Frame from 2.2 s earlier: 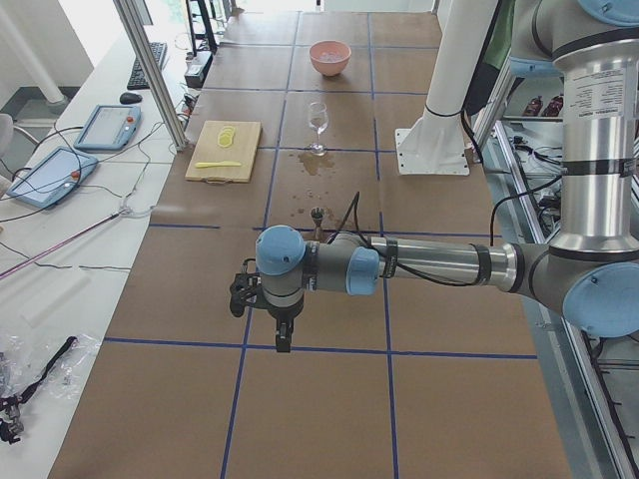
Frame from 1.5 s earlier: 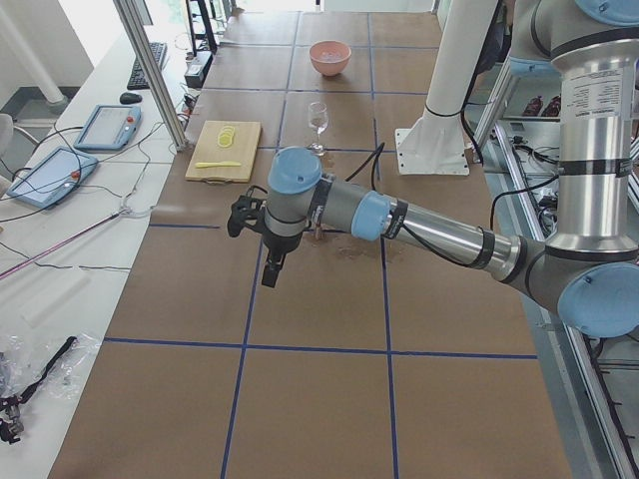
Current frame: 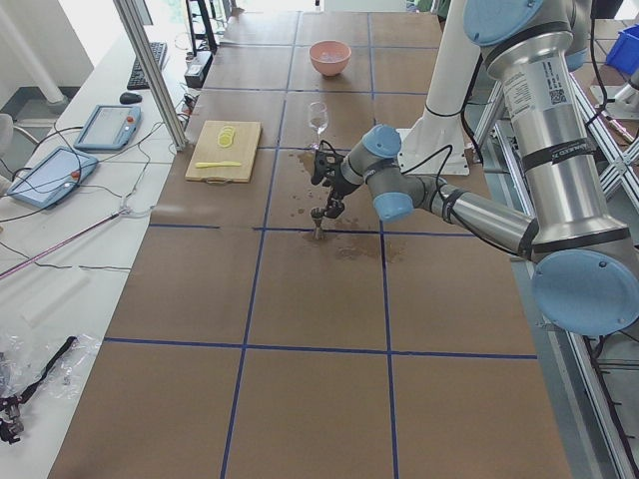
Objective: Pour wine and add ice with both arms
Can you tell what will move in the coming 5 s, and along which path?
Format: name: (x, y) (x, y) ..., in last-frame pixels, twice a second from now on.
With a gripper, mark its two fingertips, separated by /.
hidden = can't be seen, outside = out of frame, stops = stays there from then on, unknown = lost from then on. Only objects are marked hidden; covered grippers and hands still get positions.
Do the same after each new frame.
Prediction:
robot's left gripper: (326, 214)/(328, 188) (343, 219)/(342, 196) (338, 232)/(336, 210) (327, 236)/(326, 214) (318, 233)/(317, 212) (314, 236)/(313, 216) (313, 237)/(312, 218) (315, 236)/(314, 220) stops
robot's right gripper: (318, 9)/(316, 3) (316, 10)/(316, 3) (316, 15)/(319, 8) (320, 24)/(322, 17) (321, 34)/(323, 26) stops

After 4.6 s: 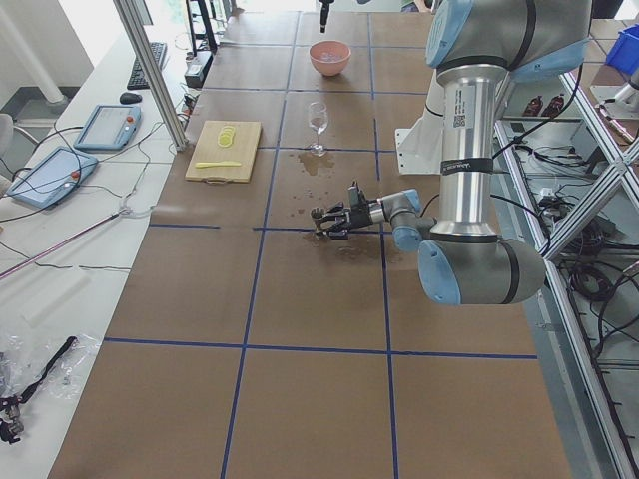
steel jigger: (318, 224) (318, 224) (318, 224) (318, 224) (318, 224) (318, 224) (318, 224) (315, 216) (312, 200) (308, 181) (305, 162)
robot's left gripper: (316, 234)/(316, 222) (316, 233)/(316, 222) (316, 233)/(316, 222) (316, 233)/(316, 222) (316, 233)/(315, 221) (314, 232)/(314, 221) (313, 230)/(312, 220) (311, 222)/(311, 216) (308, 209)/(307, 203) (302, 186)/(302, 181) (299, 160)/(299, 155)

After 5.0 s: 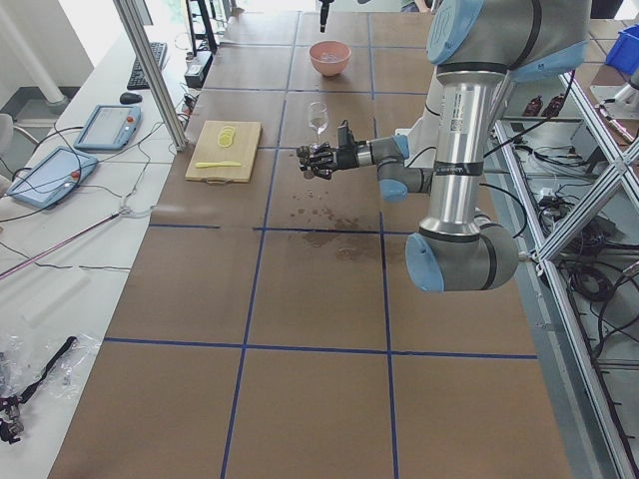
steel jigger: (305, 163) (306, 139) (307, 116) (309, 106) stops
robot's left gripper: (299, 160)/(300, 156) (298, 131)/(299, 127) (299, 113)/(301, 110) (303, 108)/(305, 106) (306, 112)/(308, 112) (305, 112)/(307, 113) (304, 110)/(306, 112) (304, 108)/(305, 112) stops

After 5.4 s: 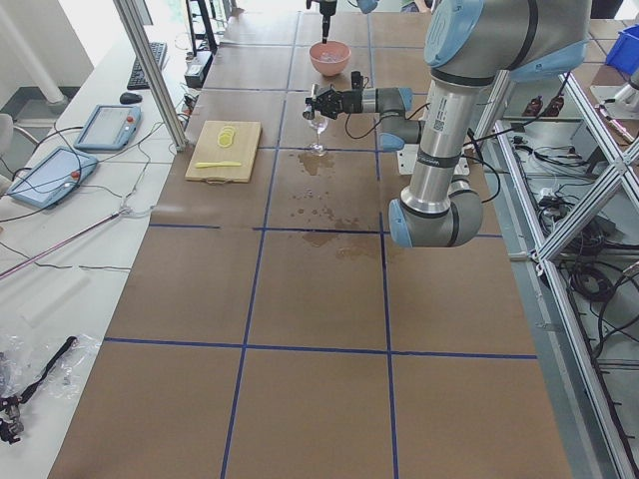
steel jigger: (312, 102) (310, 105) (308, 108) (306, 113) (305, 121) (304, 129) (304, 135) (305, 141) (307, 149) (310, 157) (314, 163)
robot's left gripper: (306, 103)/(307, 107) (304, 99)/(305, 104) (302, 102)/(303, 107) (299, 114)/(300, 118) (298, 121)/(299, 125) (297, 129)/(298, 133) (297, 132)/(298, 136) (297, 141)/(298, 144) (299, 149)/(300, 152) (301, 163)/(302, 164) (305, 164)/(308, 162)
robot's right gripper: (325, 46)/(326, 36) (326, 52)/(326, 42) (325, 57)/(325, 46) (325, 60)/(325, 50) (325, 60)/(325, 52) (326, 62)/(326, 55) (326, 60)/(326, 58) (326, 56)/(326, 53) stops

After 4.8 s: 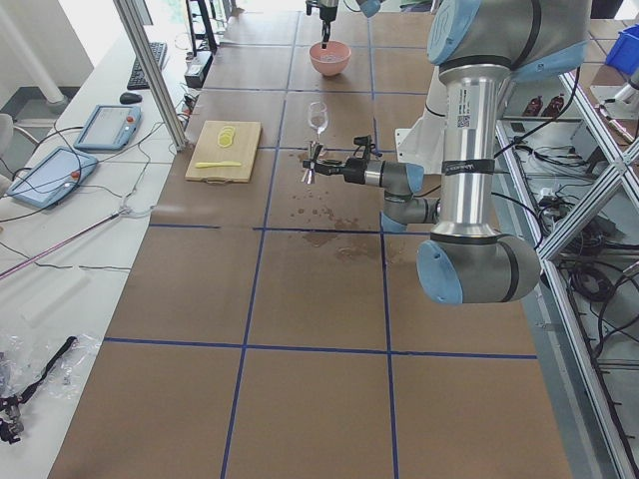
steel jigger: (312, 163) (318, 163) (325, 165) (330, 169) (327, 181) (323, 191) (320, 201) (318, 211) (318, 221) stops
robot's left gripper: (304, 164)/(306, 163) (309, 166)/(312, 162) (321, 167)/(324, 162) (325, 171)/(327, 166) (322, 184)/(324, 179) (318, 192)/(319, 188) (312, 204)/(314, 200) (312, 216)/(313, 211) (313, 229)/(313, 224) stops

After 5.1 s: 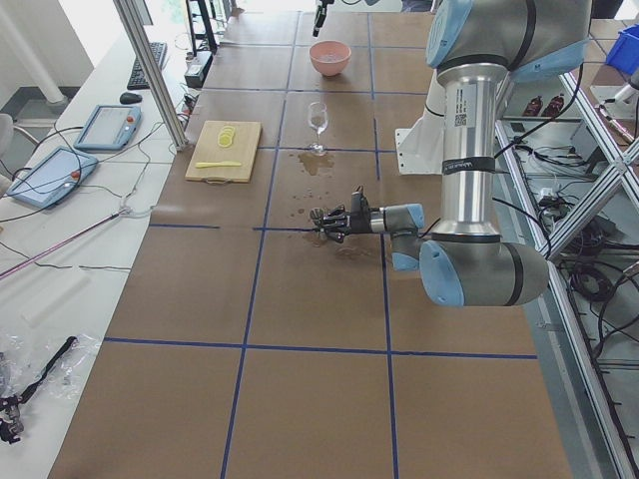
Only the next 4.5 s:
robot's left gripper: (314, 229)/(315, 224) (314, 227)/(315, 222) (314, 227)/(315, 222) (314, 230)/(316, 220) (315, 235)/(318, 216) (316, 237)/(319, 215) (320, 237)/(324, 215) (330, 238)/(336, 216) (351, 235)/(358, 212) (363, 220)/(370, 196)
robot's right gripper: (316, 40)/(316, 38) (312, 39)/(312, 38) (312, 41)/(311, 41) (313, 44)/(312, 43) (313, 45)/(313, 44) (313, 46)/(313, 45) (313, 47)/(312, 46) (313, 52)/(313, 52) (314, 61)/(313, 60) (313, 82)/(313, 82)

